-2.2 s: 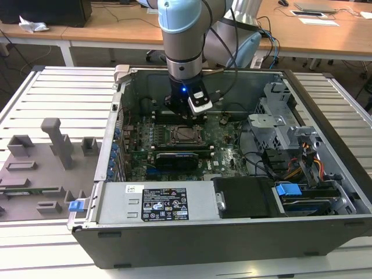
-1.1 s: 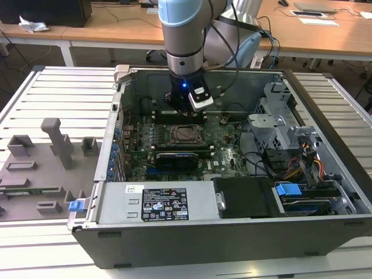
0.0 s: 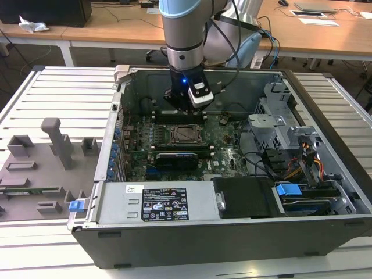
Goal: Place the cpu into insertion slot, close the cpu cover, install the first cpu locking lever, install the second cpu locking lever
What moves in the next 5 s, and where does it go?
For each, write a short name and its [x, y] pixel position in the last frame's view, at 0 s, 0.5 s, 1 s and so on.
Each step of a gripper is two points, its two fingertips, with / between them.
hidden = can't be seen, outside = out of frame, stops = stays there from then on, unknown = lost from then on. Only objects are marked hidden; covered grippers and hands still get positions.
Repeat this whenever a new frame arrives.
gripper: [192, 121]/[192, 121] [190, 121]/[190, 121] [189, 121]/[189, 121] [187, 128]/[187, 128] [186, 131]/[186, 131] [186, 133]/[186, 133] [186, 133]/[186, 133] [187, 131]/[186, 131] [187, 128]/[187, 128] stops

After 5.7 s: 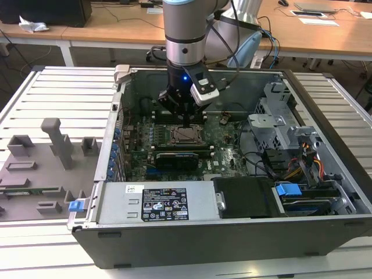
metal cpu locking lever: [188, 137] [188, 137] [188, 137] [188, 138] [187, 139] [186, 140] [186, 141] [185, 142] stops
gripper: [187, 126]/[187, 126] [187, 127]/[187, 127] [187, 131]/[187, 131] [188, 136]/[187, 136] [186, 136]/[186, 136] [183, 136]/[183, 136] [180, 138]/[180, 138] [178, 139]/[178, 139] [174, 140]/[174, 140] [173, 143]/[173, 143] [173, 145]/[173, 145]

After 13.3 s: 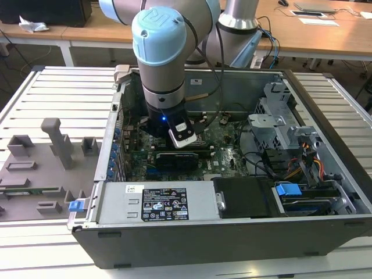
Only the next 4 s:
gripper: [171, 144]/[170, 144] [171, 140]/[171, 140] [172, 139]/[171, 139] [177, 139]/[177, 139] [184, 139]/[184, 139] [188, 137]/[188, 137] [188, 131]/[187, 131] stops

